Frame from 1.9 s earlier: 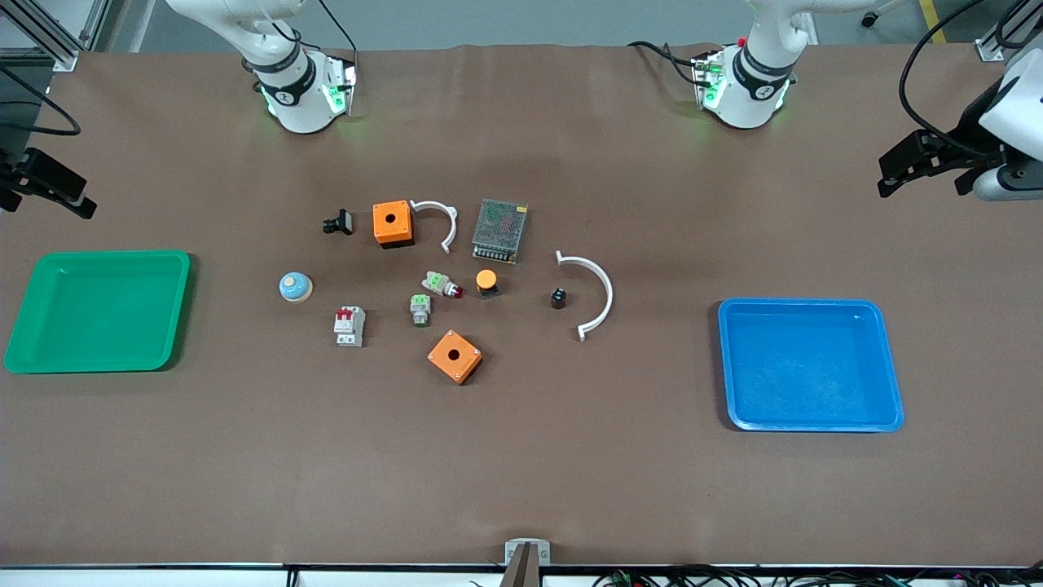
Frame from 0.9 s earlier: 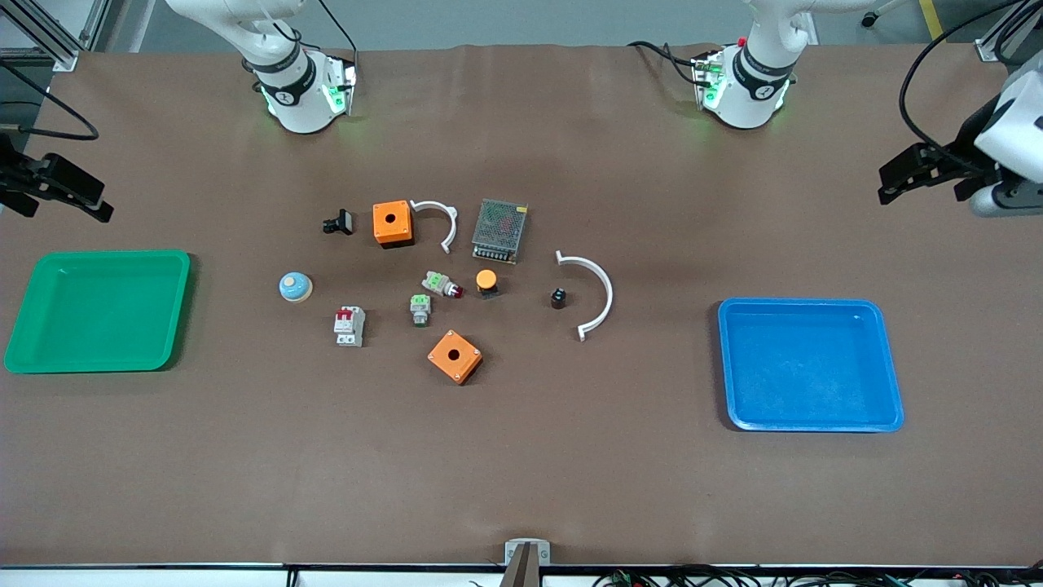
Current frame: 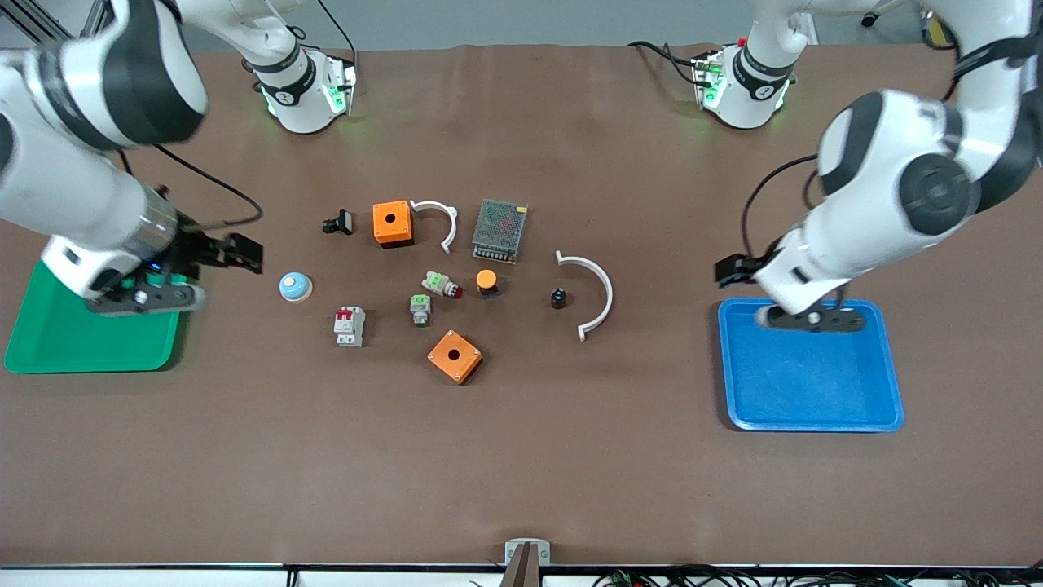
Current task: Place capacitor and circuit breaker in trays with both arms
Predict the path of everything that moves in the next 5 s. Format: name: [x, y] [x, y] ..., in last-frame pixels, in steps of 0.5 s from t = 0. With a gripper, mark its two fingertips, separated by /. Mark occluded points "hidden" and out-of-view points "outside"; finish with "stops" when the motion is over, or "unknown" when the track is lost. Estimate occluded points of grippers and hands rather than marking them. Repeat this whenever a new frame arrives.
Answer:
white and red circuit breaker: [349, 326] [349, 326] [349, 326] [349, 326] [349, 326] [339, 325] [284, 319] [206, 310] [84, 296] [73, 304] [73, 311]
small black capacitor: [557, 298] [557, 298] [557, 298] hidden hidden hidden hidden hidden [614, 350] [702, 375] [772, 376]
robot's left gripper: [720, 284]/[774, 287] [633, 308]/[680, 302] [575, 316]/[616, 302] [546, 311]/[578, 292] [548, 305]/[574, 289] [549, 302]/[571, 289] [552, 301]/[565, 293] [552, 316]/[565, 308] [612, 357]/[625, 346] [702, 384]/[715, 374] [771, 380]/[786, 373]
robot's right gripper: [202, 274]/[260, 269] [286, 312]/[333, 310] [315, 325]/[358, 322] [323, 321]/[366, 318] [330, 322]/[365, 320] [339, 323]/[357, 321] [318, 322]/[336, 321] [189, 301]/[208, 303] [65, 289]/[86, 293] [46, 302]/[65, 303] [56, 308]/[74, 308]

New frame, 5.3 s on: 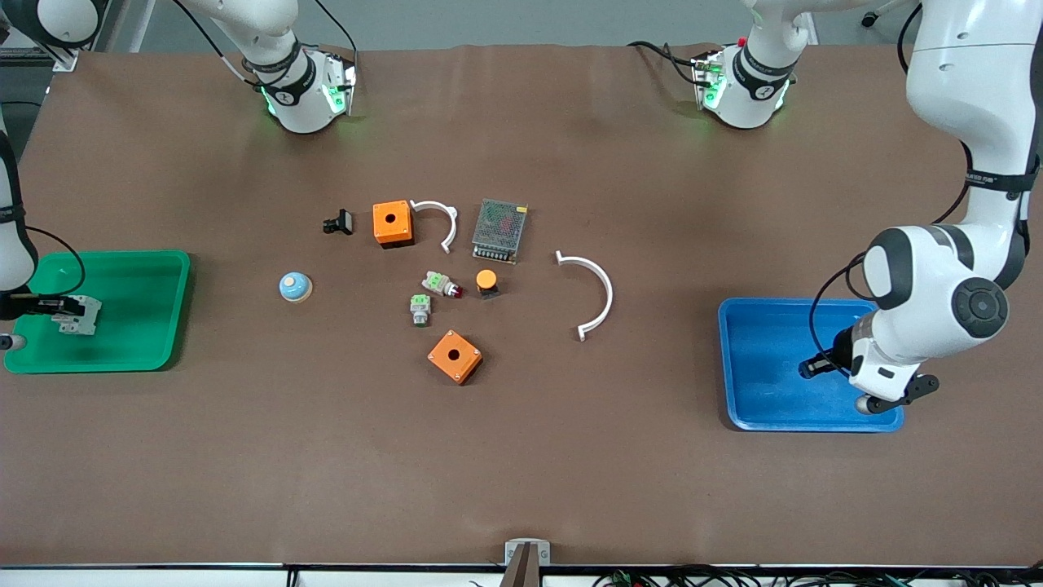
small black capacitor: [808, 369] [834, 365] stops
robot's left gripper: [806, 370]/[820, 364] [833, 367]/[847, 363] [827, 368]/[848, 363] [839, 380]/[884, 371] [903, 350]/[960, 342] [915, 277]/[984, 273] [899, 198]/[972, 197] [887, 183]/[958, 181] [876, 185]/[947, 185] stops
robot's right gripper: [62, 311]/[80, 311] [48, 310]/[79, 310] outside outside/[36, 203] [82, 209]/[141, 214] [74, 209]/[135, 215] [45, 221]/[109, 228] [35, 223]/[99, 230] [22, 221]/[86, 230] stops

